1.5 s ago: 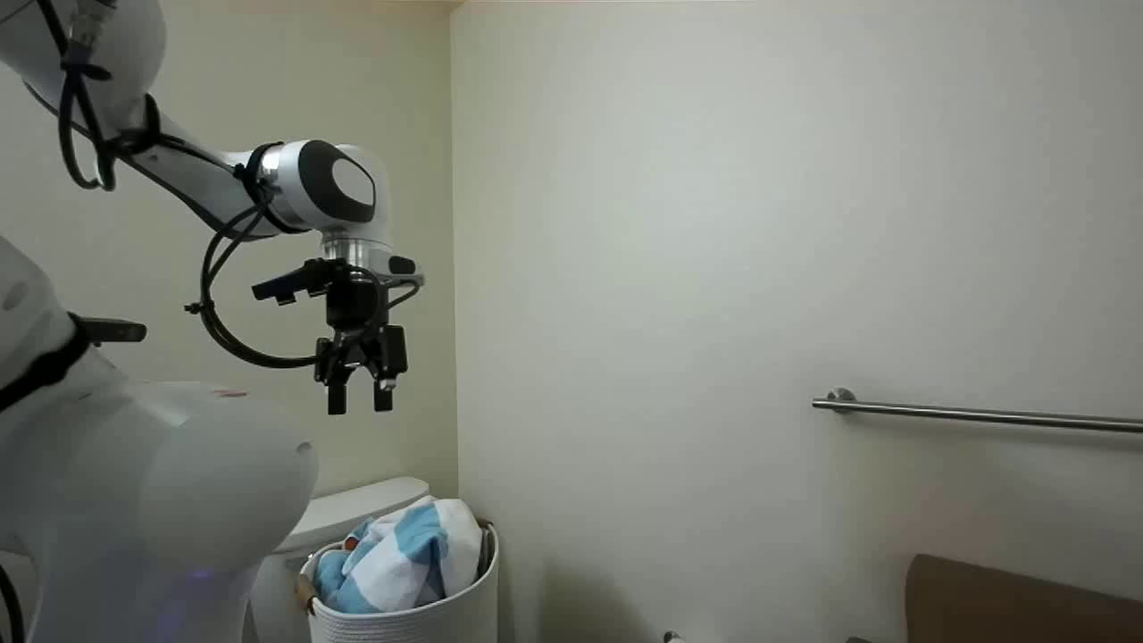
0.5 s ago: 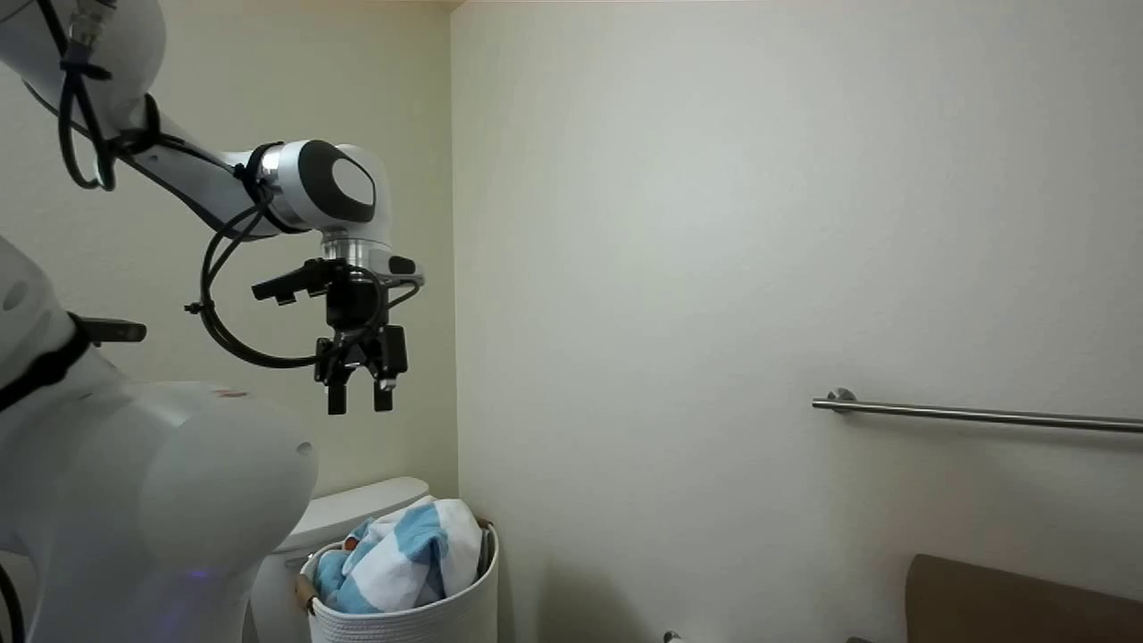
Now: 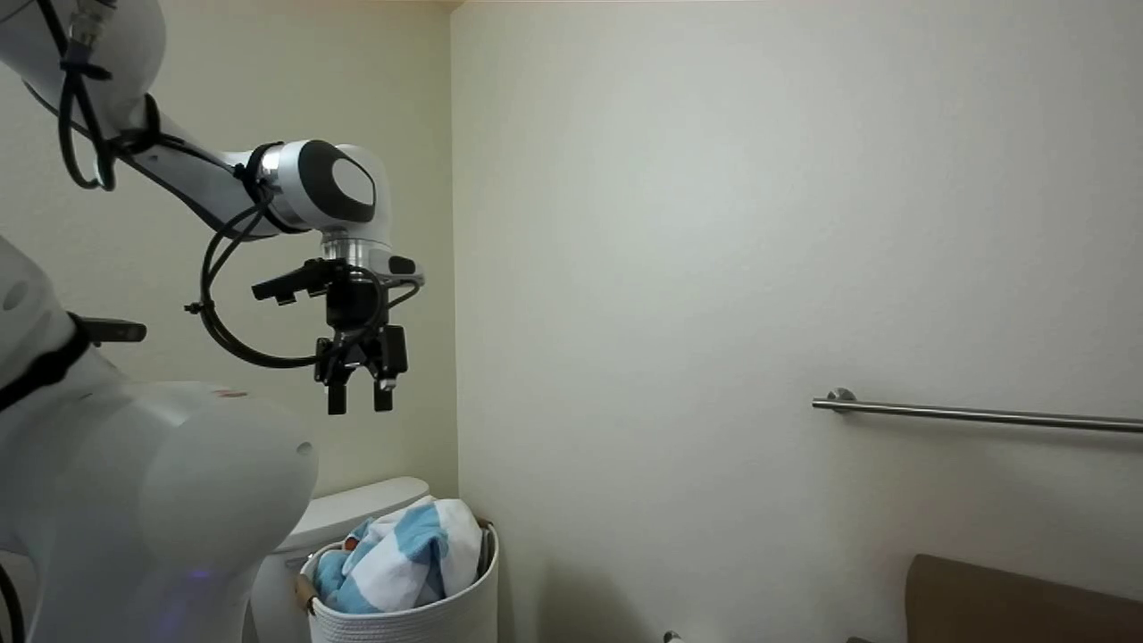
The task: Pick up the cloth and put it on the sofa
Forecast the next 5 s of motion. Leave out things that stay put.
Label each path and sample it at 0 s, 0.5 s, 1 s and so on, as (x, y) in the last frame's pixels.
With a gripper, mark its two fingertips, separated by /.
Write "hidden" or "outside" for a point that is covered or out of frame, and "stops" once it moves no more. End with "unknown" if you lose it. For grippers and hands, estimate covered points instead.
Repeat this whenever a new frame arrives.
gripper: (383, 411)/(341, 415) (401, 417)/(360, 423) (412, 438)/(374, 439) (412, 445)/(375, 445) (421, 449)/(383, 446) (419, 481)/(382, 476) (422, 494)/(388, 500) (424, 522)/(391, 529) (426, 543)/(395, 543) (409, 554)/(385, 554) (389, 558)/(380, 558)

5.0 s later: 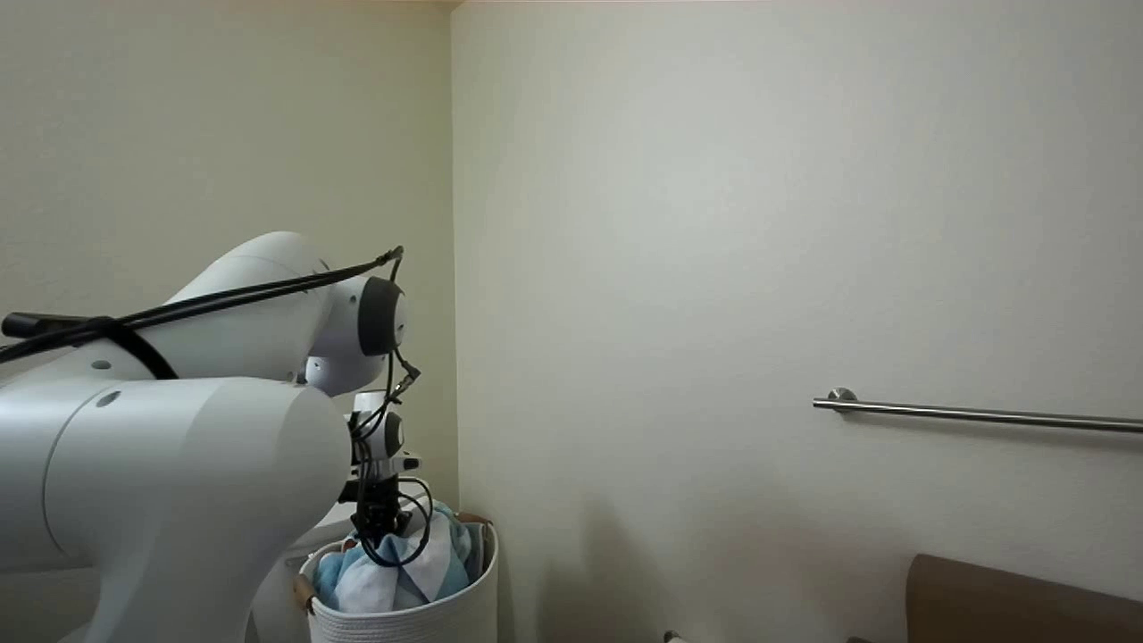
blue and white striped towel: (395, 564) (396, 559) (397, 553) (400, 545) (408, 526) (411, 523) (424, 513) (449, 486) (473, 459) (493, 455) (499, 458)
gripper: (389, 558)/(380, 558) (385, 559)/(382, 558) (392, 530)/(389, 530) (408, 458)/(404, 458) (436, 404)/(432, 405) (434, 420)/(431, 420) (461, 411)/(459, 411) (504, 367)/(502, 368) (514, 331)/(512, 332) (517, 320)/(515, 321) (511, 345)/(509, 346)

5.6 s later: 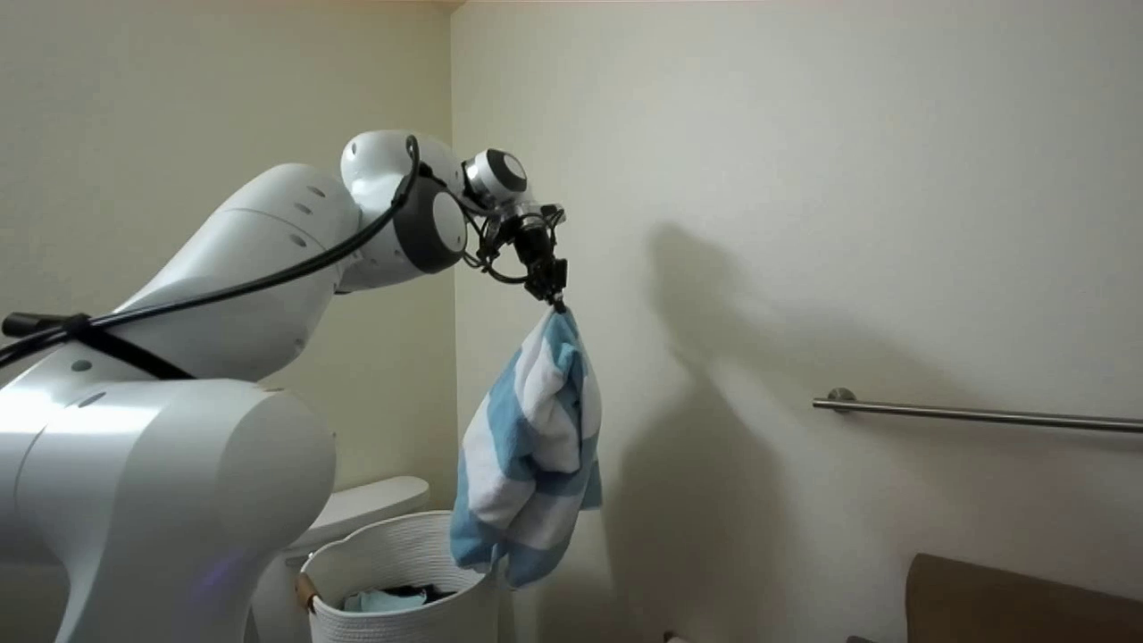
blue and white striped towel: (525, 452) (653, 447) (664, 422) (720, 439) (675, 462) (737, 497) (843, 525) (834, 532) (834, 561) (855, 583) (892, 593)
gripper: (561, 314)/(559, 315) (616, 281)/(615, 283) (691, 216)/(691, 220) (692, 225)/(691, 229) (672, 270)/(672, 274) (731, 301)/(731, 305) (813, 303)/(815, 307) (821, 304)/(823, 308) (817, 358)/(819, 361) (881, 398)/(884, 403) (951, 432)/(957, 437)

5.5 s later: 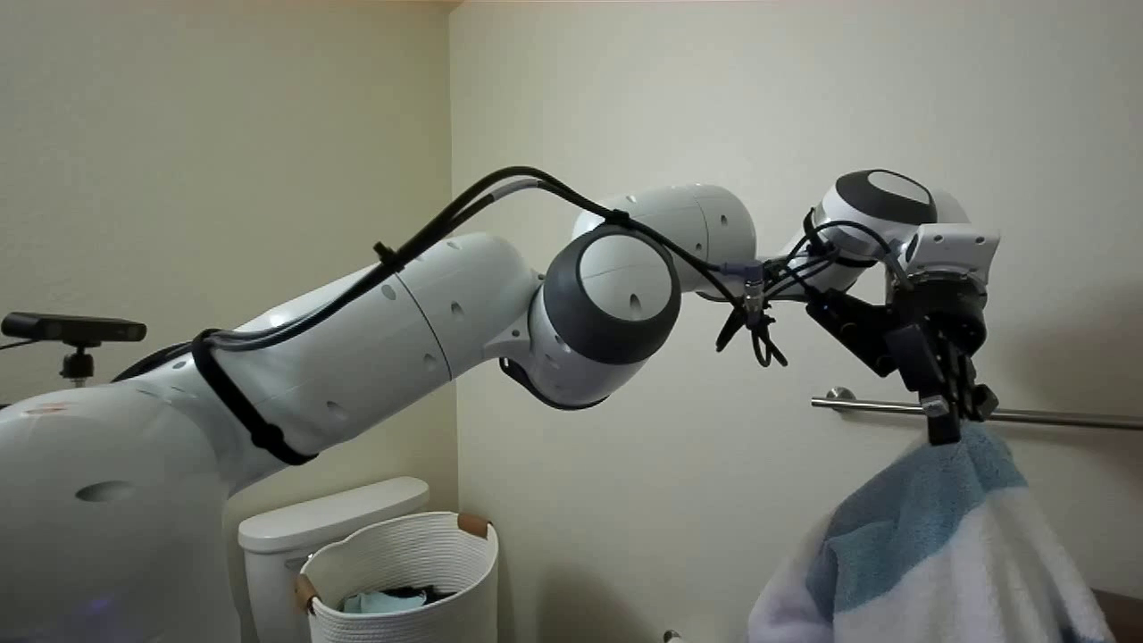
blue and white striped towel: (932, 604) (958, 605) (985, 606) (1010, 608) (1018, 616) (1067, 618) (1106, 623) hidden hidden hidden hidden
gripper: (951, 444)/(956, 449) (978, 465)/(985, 467) (1037, 456)/(1047, 458) (1050, 454)/(1061, 456) (1060, 466)/(1071, 467) (1131, 461)/outside outside outside outside outside (1065, 427)/outside

